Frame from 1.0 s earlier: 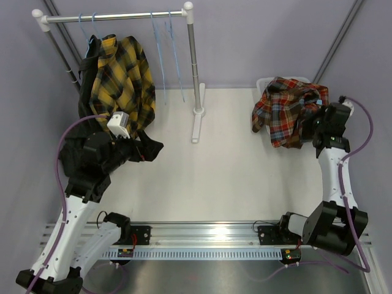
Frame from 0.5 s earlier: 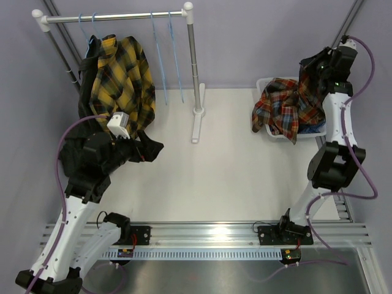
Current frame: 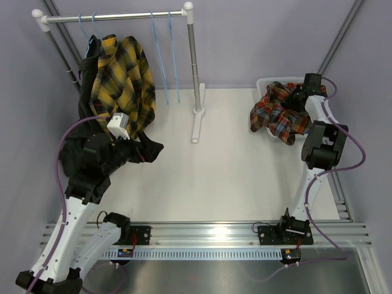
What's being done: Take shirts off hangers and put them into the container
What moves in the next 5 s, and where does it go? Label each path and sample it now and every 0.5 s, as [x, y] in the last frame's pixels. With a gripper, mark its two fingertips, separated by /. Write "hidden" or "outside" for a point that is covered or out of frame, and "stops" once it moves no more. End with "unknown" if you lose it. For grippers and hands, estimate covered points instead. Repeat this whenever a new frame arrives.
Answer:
red plaid shirt: [288, 110] [287, 111] [293, 108] [297, 106] [297, 106] [298, 106] [298, 106] [299, 106] [302, 107] [299, 108] [297, 109]
robot's right gripper: [280, 106]/[280, 106] [287, 74]/[303, 79] [249, 121]/[265, 119] [247, 136]/[263, 135] [248, 130]/[263, 133] [254, 127]/[263, 130] [257, 128]/[268, 133] [265, 126]/[265, 126] [277, 97]/[277, 97] [294, 99]/[294, 99] [286, 114]/[287, 115]

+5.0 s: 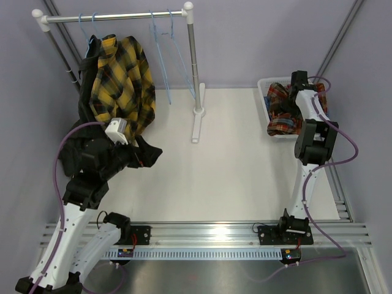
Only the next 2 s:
robot's left gripper: [143, 149]/[161, 150] [142, 148]/[160, 149] [126, 140]/[147, 141] [87, 148]/[114, 145] [82, 165]/[109, 161]
robot's right gripper: [285, 113]/[287, 115] [294, 81]/[310, 90] [307, 74]/[331, 85] [310, 120]/[337, 126] [305, 149]/[333, 152]

